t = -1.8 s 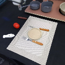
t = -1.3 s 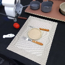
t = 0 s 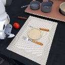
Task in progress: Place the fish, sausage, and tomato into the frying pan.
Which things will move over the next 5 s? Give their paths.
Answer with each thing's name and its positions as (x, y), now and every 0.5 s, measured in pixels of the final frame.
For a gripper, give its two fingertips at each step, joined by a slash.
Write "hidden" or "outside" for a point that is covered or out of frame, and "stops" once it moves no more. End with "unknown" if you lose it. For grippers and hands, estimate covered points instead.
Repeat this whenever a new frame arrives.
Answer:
white toy fish: (9, 36) (9, 36) (9, 36) (9, 36) (9, 36) (12, 30) (19, 19) (25, 8) (30, 1) (32, 0) (34, 1)
gripper: (5, 36)/(8, 29) (7, 38)/(9, 31) (7, 39)/(9, 31) (7, 38)/(8, 34) (8, 37)/(8, 35) (11, 30)/(11, 27) (18, 16)/(18, 14) (26, 3)/(25, 1) outside outside (34, 0)/outside

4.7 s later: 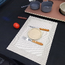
white toy fish: (34, 0) (34, 1) (35, 5) stops
gripper: outside (35, 1)/outside (35, 1)/outside (35, 1)/outside (32, 4)/outside (28, 10)/(28, 5) (23, 12)/(27, 7) (18, 18)/(24, 13) (15, 24)/(21, 19) (15, 26)/(21, 21) (15, 28)/(21, 23)

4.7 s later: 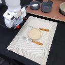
red tomato: (16, 26) (17, 26) (17, 26) (21, 20) (25, 15) (29, 9) (32, 1) (33, 0) (33, 1) (35, 3) (37, 5)
gripper: (15, 27)/(21, 22) (15, 28)/(21, 23) (14, 29)/(20, 24) (16, 28)/(19, 25) (23, 22)/(26, 19) (28, 10)/(31, 7) (32, 1)/outside outside (33, 1)/outside (33, 1)/outside outside

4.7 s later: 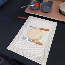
brown sausage: (22, 18) (22, 18) (22, 18) (22, 18) (22, 18) (22, 18) (22, 18) (22, 18) (22, 18) (23, 16) (26, 8)
gripper: (33, 1)/outside outside (25, 4)/outside (23, 11)/(27, 6) (23, 14)/(27, 10) (22, 17)/(26, 13) (22, 20)/(25, 15) (22, 20)/(25, 15) (23, 19)/(24, 17) (24, 17)/(25, 16) (26, 8)/(27, 7)

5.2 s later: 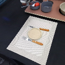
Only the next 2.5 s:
brown sausage: (27, 4) hidden hidden (35, 0) (34, 2) (34, 4)
gripper: (28, 4)/(29, 3) outside outside outside outside outside

